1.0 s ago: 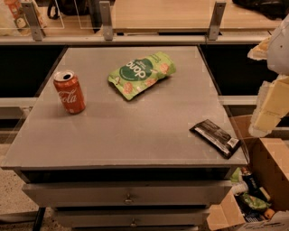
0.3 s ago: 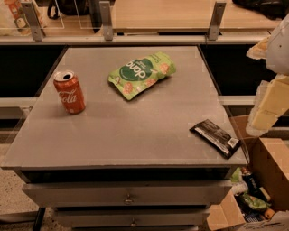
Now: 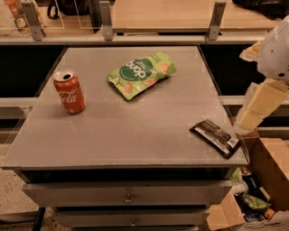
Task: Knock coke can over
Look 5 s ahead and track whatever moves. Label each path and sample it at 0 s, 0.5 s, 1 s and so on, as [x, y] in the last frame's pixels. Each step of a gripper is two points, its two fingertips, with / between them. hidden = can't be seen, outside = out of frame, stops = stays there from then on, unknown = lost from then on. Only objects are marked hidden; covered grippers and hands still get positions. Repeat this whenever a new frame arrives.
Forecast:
robot gripper: [239, 131]/[242, 56] [198, 121]/[212, 57] [156, 103]/[177, 49] [141, 98]/[165, 47] [126, 98]/[152, 50] [107, 102]/[135, 56] [88, 106]/[119, 61] [75, 109]/[106, 65] [64, 111]/[95, 67] [59, 112]/[89, 70] [54, 114]/[85, 72]

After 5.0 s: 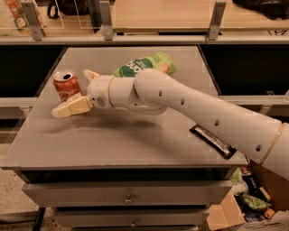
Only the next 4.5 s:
red coke can: [70, 92] [70, 91] [73, 88] [77, 83] [86, 76] [98, 68] [117, 75] [138, 85] [152, 88] [159, 89]
robot gripper: [54, 114]/[85, 72] [54, 105]/[77, 78] [58, 98]/[77, 77] [64, 92]/[82, 72] [76, 87]/[89, 65] [92, 82]/[98, 57] [114, 90]/[115, 64] [137, 100]/[134, 75] [153, 104]/[148, 78] [160, 104]/[156, 79]

